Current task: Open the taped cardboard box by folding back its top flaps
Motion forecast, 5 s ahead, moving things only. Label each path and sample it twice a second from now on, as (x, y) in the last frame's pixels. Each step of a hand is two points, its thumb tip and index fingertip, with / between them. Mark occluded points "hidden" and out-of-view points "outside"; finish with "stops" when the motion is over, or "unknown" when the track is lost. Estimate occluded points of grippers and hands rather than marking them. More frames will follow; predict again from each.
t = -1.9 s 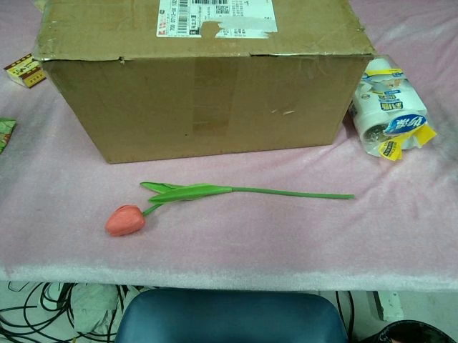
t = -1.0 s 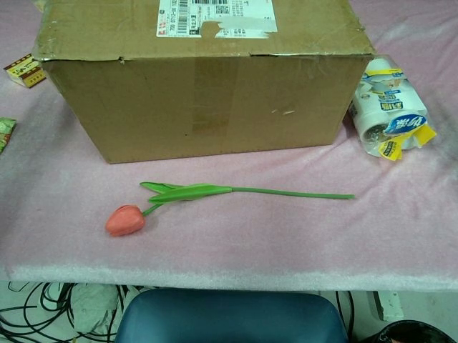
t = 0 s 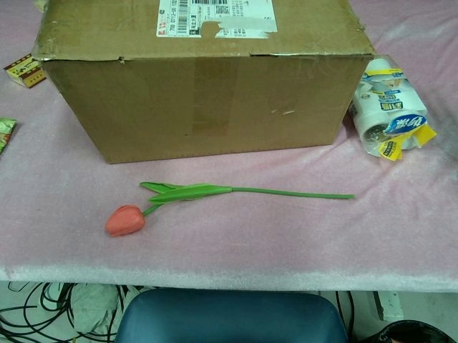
brown cardboard box: (211, 68) (211, 68) (212, 67) (228, 64) (229, 64) (225, 74) stops
right black robot hand: outside outside outside outside outside outside outside outside (424, 12)/(415, 19) (345, 39)/(333, 45) (331, 35)/(321, 38)

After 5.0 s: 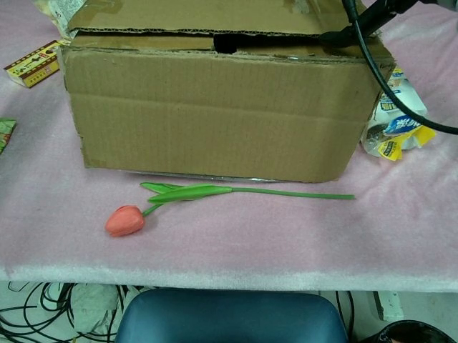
right black robot hand: (331, 35)/(321, 38) (327, 44)/(315, 47) (326, 36)/(312, 36) outside outside outside outside outside outside outside outside

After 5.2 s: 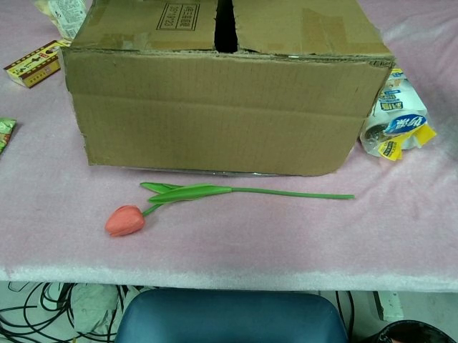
brown cardboard box: (225, 73) (225, 73) (225, 73) (225, 73) (221, 76) (215, 77) (211, 77) (209, 77) stops
left black robot hand: outside (261, 5)/(225, 16) (265, 17)/(228, 29) (269, 25)/(229, 33) (260, 37)/(221, 33) outside outside outside outside outside outside

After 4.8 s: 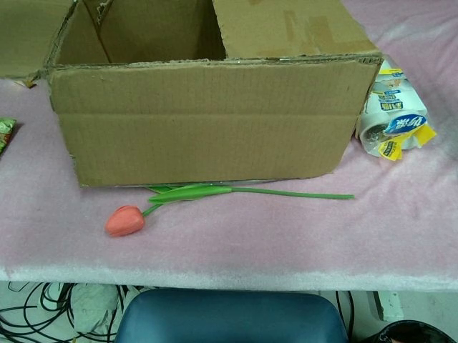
right black robot hand: outside outside outside outside (190, 0)/(173, 11) (191, 10)/(188, 32) (194, 23)/(213, 40) (203, 12)/(229, 19) outside outside outside

